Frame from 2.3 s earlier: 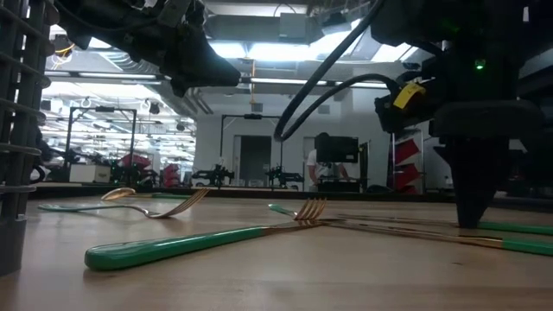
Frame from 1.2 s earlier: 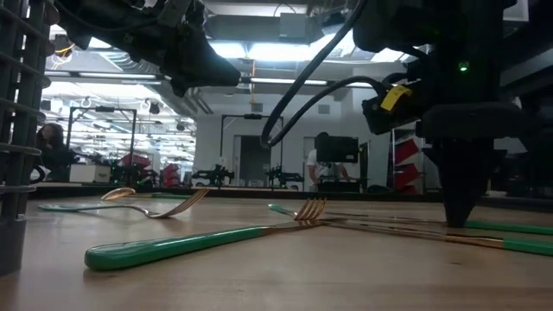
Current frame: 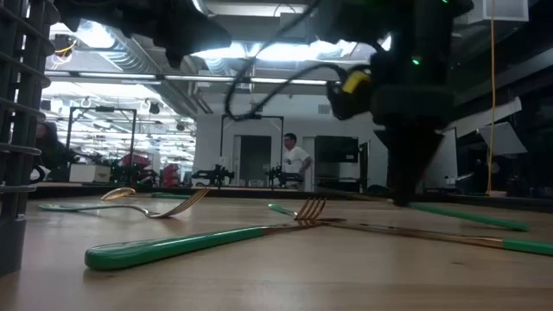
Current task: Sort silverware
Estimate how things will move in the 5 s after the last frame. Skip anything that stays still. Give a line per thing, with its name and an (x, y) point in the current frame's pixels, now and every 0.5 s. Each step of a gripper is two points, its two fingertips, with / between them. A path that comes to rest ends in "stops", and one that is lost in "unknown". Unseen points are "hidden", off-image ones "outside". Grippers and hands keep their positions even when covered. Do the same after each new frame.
green-handled gold knife: (425, 209) (352, 213) (347, 213) (346, 213) (346, 213) (346, 213) (346, 213) (341, 213) (338, 213) (331, 212) (325, 212)
green-handled gold fork: (297, 212) (291, 211) (290, 211) (290, 211) (290, 211) (291, 211) (291, 211) (289, 210) stops
robot's left gripper: (231, 43)/(231, 38) (213, 19)/(213, 13) (204, 35)/(204, 30) (204, 37)/(203, 32) (204, 37)/(203, 32) (202, 43)/(201, 38) (200, 48)/(200, 43) (200, 49)/(199, 44) (200, 49)/(199, 44) (200, 49)/(199, 44) (200, 70)/(199, 66)
robot's right gripper: (396, 196)/(396, 196) (332, 153)/(334, 153) (327, 150)/(328, 151) (330, 189)/(331, 189) (320, 188)/(321, 188) (299, 200)/(302, 199) (298, 209)/(301, 205) (301, 217)/(302, 215) (303, 218)/(304, 217) (292, 198)/(292, 198) (317, 186)/(317, 185)

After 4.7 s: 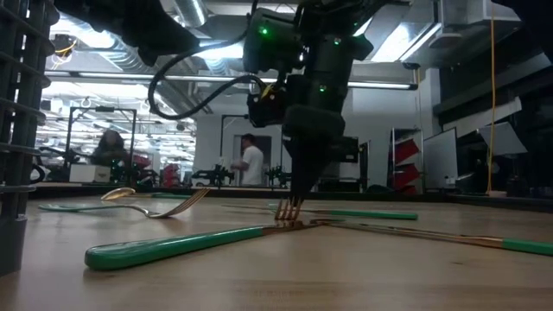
green-handled gold knife: (325, 212) (325, 212) (325, 212) (325, 212) (325, 212) (324, 212) (321, 212) (320, 212) (319, 212) (315, 211) (312, 211)
robot's left gripper: (200, 49)/(199, 45) (209, 83)/(208, 80) (249, 101)/(247, 98) (262, 157)/(259, 156) (258, 176)/(254, 176) (259, 186)/(255, 187) (261, 184)/(257, 185) stops
robot's right gripper: (291, 197)/(292, 197) (334, 152)/(333, 151) (363, 102)/(362, 101) (376, 61)/(376, 60) (354, 145)/(354, 145) (357, 199)/(355, 199) (354, 204)/(352, 201) (349, 195)/(345, 191) (364, 214)/(359, 208) (365, 223)/(364, 221) (359, 221)/(358, 220)

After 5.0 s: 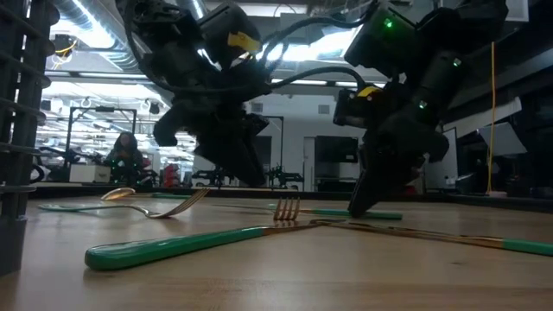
green-handled gold knife: (312, 211) (311, 211) (312, 211) (316, 210) (319, 209) (319, 209) (319, 209) (318, 206) (316, 206) (315, 206) (307, 179)
robot's left gripper: (262, 182)/(257, 184) (274, 184)/(264, 189) (274, 204)/(263, 213) (271, 207)/(266, 210) (271, 207)/(270, 207) (271, 206)/(271, 206) (272, 206)/(272, 206) (272, 206)/(272, 206) (273, 206)/(273, 206) (271, 208)/(265, 212) (267, 210)/(266, 211)
robot's right gripper: (359, 221)/(358, 220) (357, 218)/(356, 219) (355, 216)/(355, 218) (356, 215)/(355, 217) (353, 212)/(352, 214) (345, 202)/(344, 204) (344, 202)/(344, 204) (342, 200)/(345, 207) (350, 209)/(351, 210) stops

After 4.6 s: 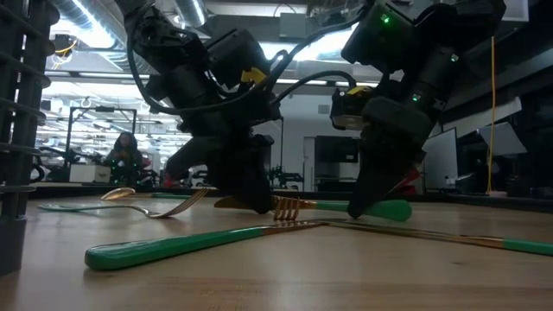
green-handled gold knife: (314, 206) (306, 172) (297, 139) (253, 63) hidden hidden (246, 4) (298, 7) hidden hidden (347, 8)
robot's left gripper: (271, 208)/(265, 213) (267, 210)/(266, 211) (258, 160)/(258, 160) (204, 42)/(204, 42) outside (152, 2)/(152, 2) (216, 5)/(216, 5) (270, 6)/(270, 6) outside (302, 1)/(302, 1) (314, 14)/(314, 14)
robot's right gripper: (351, 209)/(352, 210) (352, 210)/(353, 211) (358, 162)/(359, 165) (368, 146)/(367, 149) (338, 95)/(336, 104) (292, 1)/(291, 14) outside outside outside/(308, 2) outside outside

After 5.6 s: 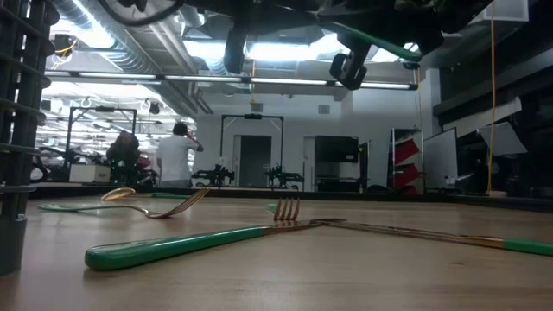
green-handled gold knife: (341, 29) (327, 47) (321, 56) (316, 65) (310, 74) (314, 81) (314, 81) (314, 81) (238, 48) (162, 16) hidden
robot's left gripper: (317, 8)/(315, 18) (302, 7)/(300, 27) (283, 6)/(280, 26) (266, 16)/(272, 28) (275, 31)/(286, 32) (275, 39)/(285, 37) (292, 36)/(299, 30) (295, 34)/(296, 34) (282, 20)/(282, 20) outside outside
robot's right gripper: (318, 4)/(318, 5) (306, 18)/(306, 18) (306, 27)/(306, 27) (298, 46)/(298, 46) (298, 58)/(298, 58) (301, 67)/(301, 67) (301, 66)/(301, 66) (301, 66)/(301, 66) (302, 64)/(299, 67) (321, 60)/(318, 65) (324, 60)/(321, 66)

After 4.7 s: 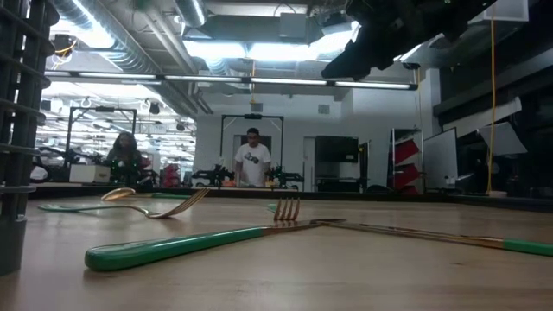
robot's left gripper: outside outside outside outside outside outside outside outside (201, 28)/(201, 26) (210, 48)/(210, 48) (209, 48)/(208, 48)
robot's right gripper: (324, 61)/(321, 66) (324, 60)/(321, 67) (324, 60)/(321, 67) (324, 60)/(321, 67) (323, 60)/(321, 67) (323, 60)/(321, 67) (323, 60)/(321, 67) (339, 34)/(332, 46) (349, 52)/(340, 62) (319, 127)/(310, 128) (305, 174)/(297, 172)

